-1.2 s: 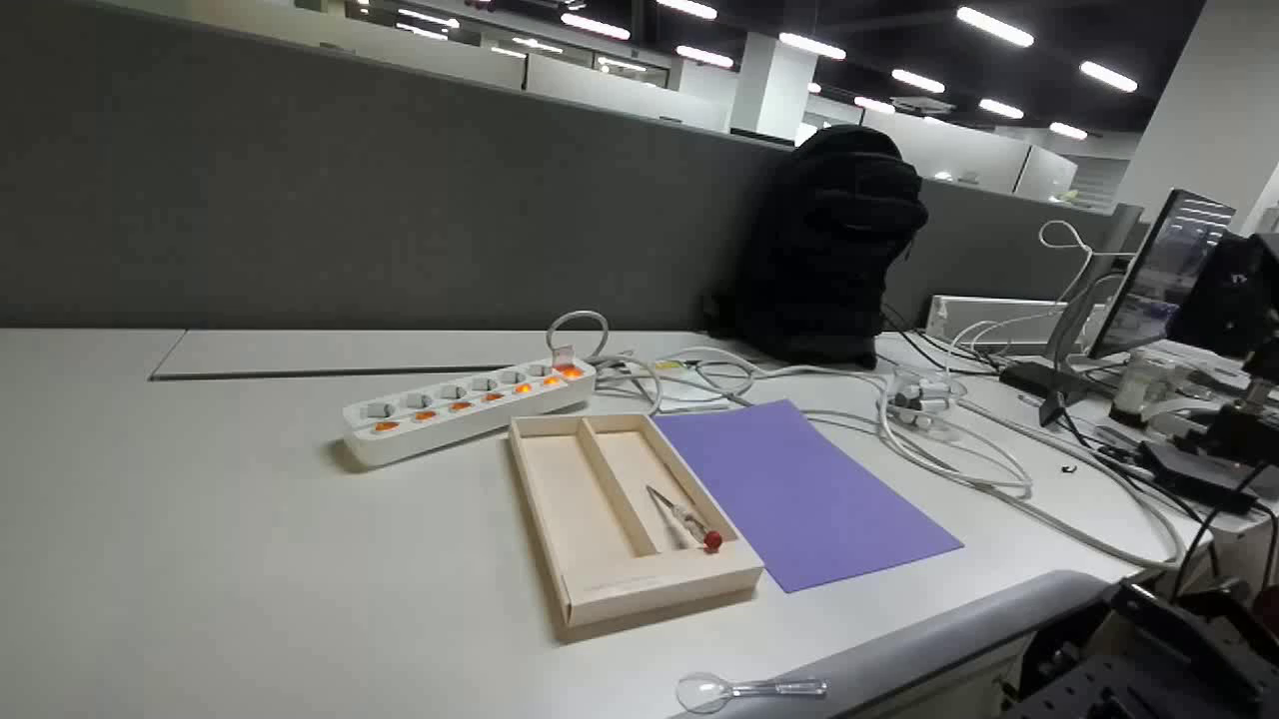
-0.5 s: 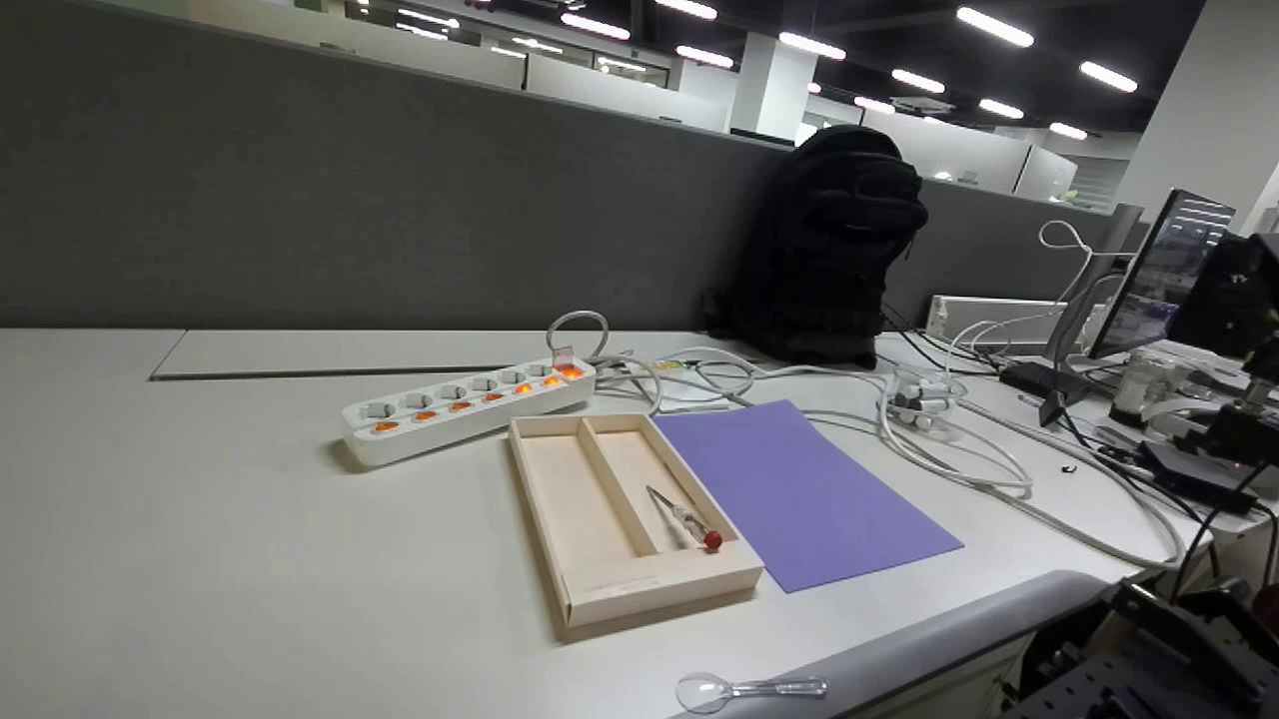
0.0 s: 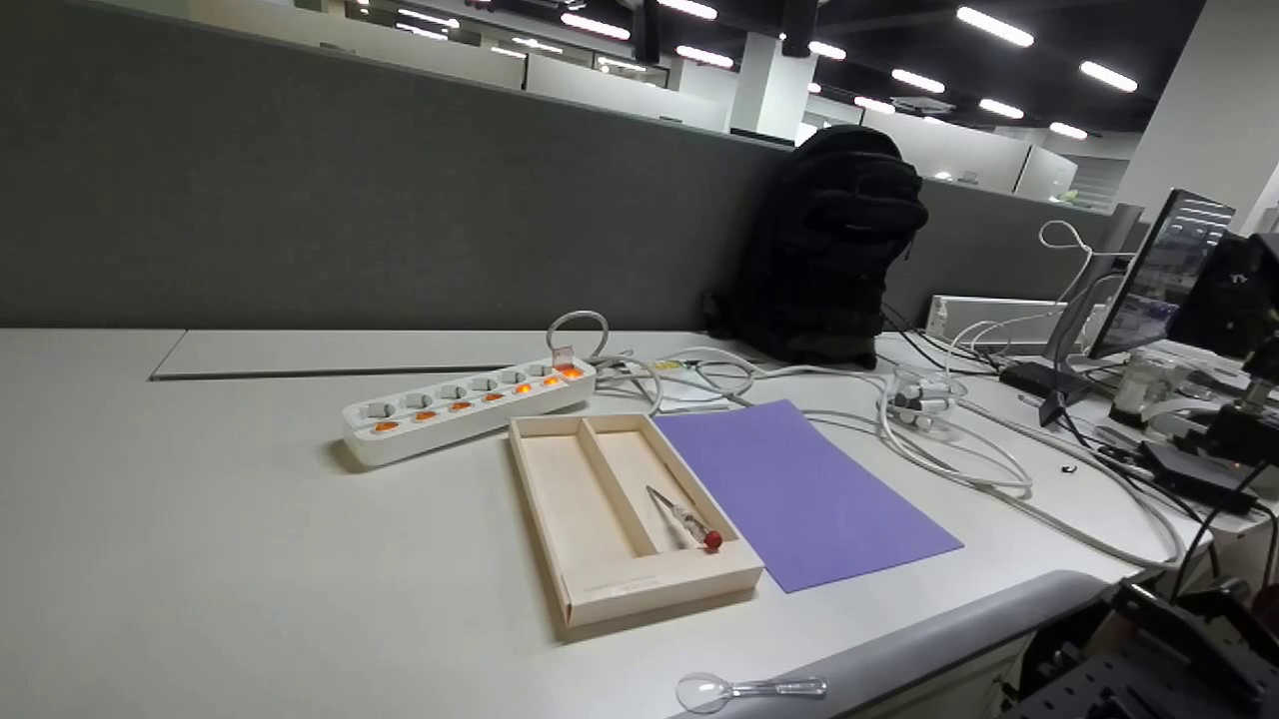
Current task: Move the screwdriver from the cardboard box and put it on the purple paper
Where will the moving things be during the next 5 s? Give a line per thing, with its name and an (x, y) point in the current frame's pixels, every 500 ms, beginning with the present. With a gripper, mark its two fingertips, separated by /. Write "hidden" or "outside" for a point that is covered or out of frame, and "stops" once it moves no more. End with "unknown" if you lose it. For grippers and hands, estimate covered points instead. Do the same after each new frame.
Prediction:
gripper: (788, 56)/(654, 61) (783, 201)/(663, 202) (767, 314)/(656, 316) (763, 352)/(652, 352) (767, 387)/(665, 384) (781, 447)/(685, 449) (780, 495)/(684, 505) (775, 510)/(681, 518) (781, 529)/(689, 535) (767, 534)/(692, 538) (730, 538)/(701, 540)

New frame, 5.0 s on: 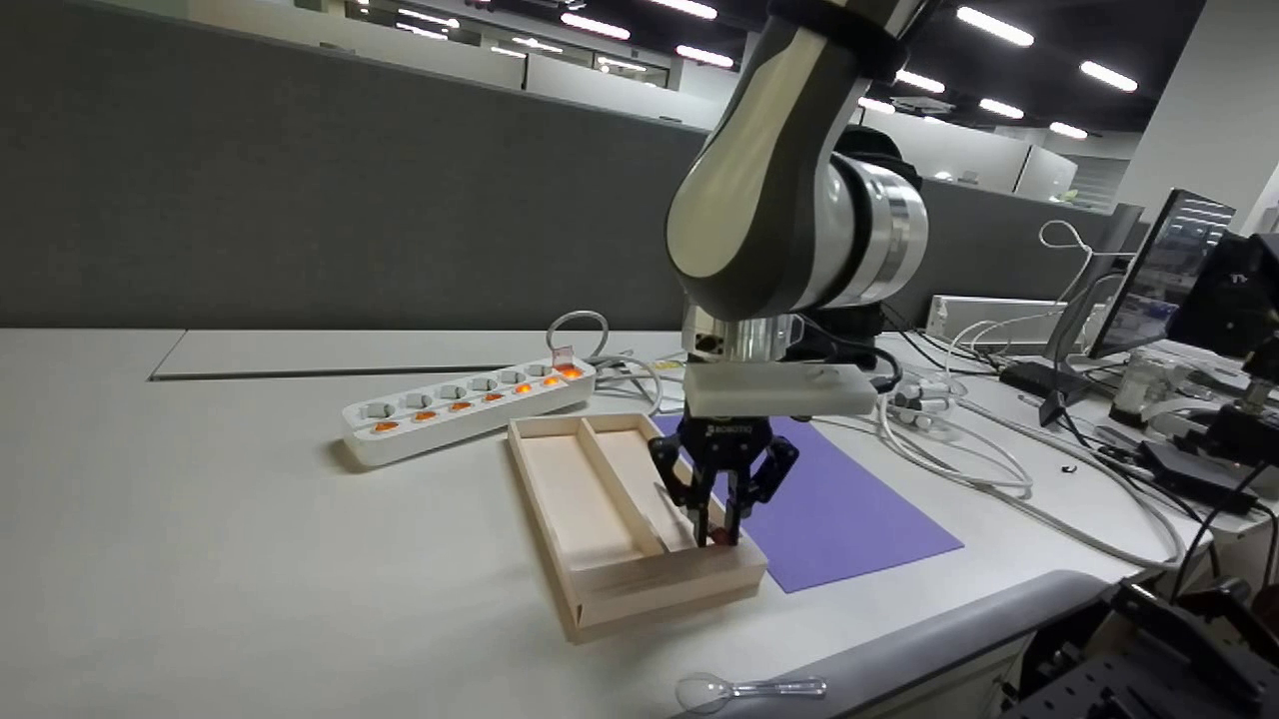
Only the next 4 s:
clear screwdriver with red cap: (693, 517) (684, 493) (697, 423) (772, 437) (809, 459) (843, 482) (813, 477) (777, 475) (754, 481)
gripper: (730, 538)/(701, 540) (711, 517)/(691, 518) (719, 445)/(700, 447) (798, 457)/(779, 458) (845, 477)/(828, 479) (878, 506)/(862, 508) (845, 500)/(829, 501) (801, 496)/(785, 497) (779, 504)/(753, 504)

